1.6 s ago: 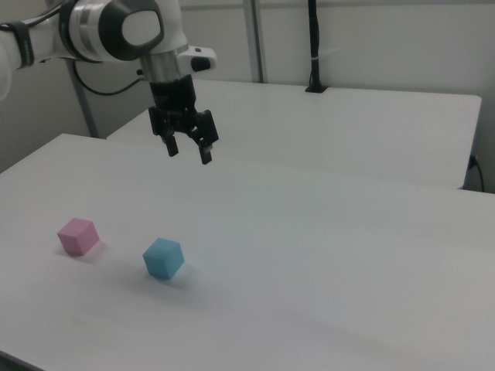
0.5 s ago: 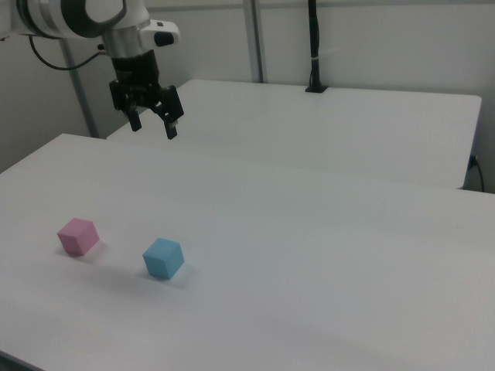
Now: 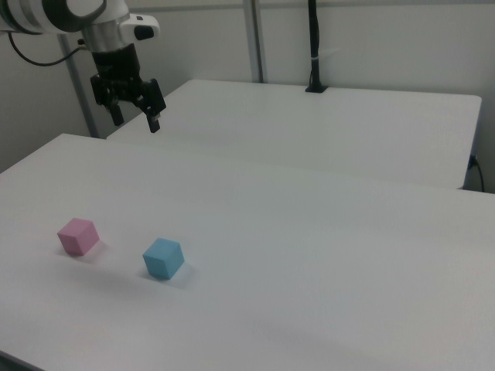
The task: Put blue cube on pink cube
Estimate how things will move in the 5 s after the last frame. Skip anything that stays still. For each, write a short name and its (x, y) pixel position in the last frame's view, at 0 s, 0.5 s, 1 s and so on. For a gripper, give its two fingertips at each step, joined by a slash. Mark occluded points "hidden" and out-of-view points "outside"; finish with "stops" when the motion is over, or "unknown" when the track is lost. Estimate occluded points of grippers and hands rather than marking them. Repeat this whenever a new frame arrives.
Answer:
gripper: (155, 131)/(122, 125) (143, 141)/(110, 136) (141, 173)/(109, 167) (152, 190)/(120, 184) (158, 211)/(127, 204) (170, 221)/(139, 215) (177, 243)/(147, 239) (175, 256)/(145, 251) (180, 260)/(150, 256) (175, 262)/(156, 259) (173, 258)/(153, 255)

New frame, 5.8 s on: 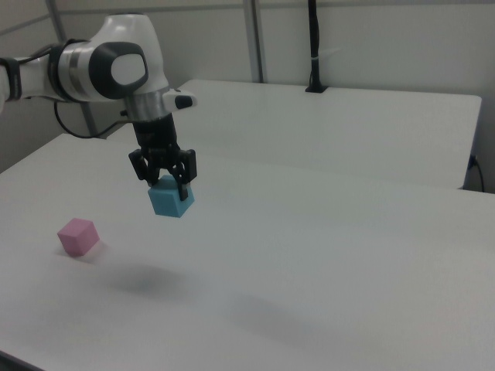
blue cube: (171, 196) (167, 183) (156, 171) (116, 162) (80, 157) (56, 160) (63, 183) (71, 206) (74, 216) stops
gripper: (184, 200)/(162, 198) (184, 180)/(162, 179) (174, 176)/(152, 174) (136, 165)/(114, 164) (85, 159)/(65, 157) (64, 160)/(44, 158) (73, 184)/(54, 182) (80, 210)/(62, 209) (91, 226)/(64, 226) (90, 215)/(62, 214) (87, 171)/(58, 169)

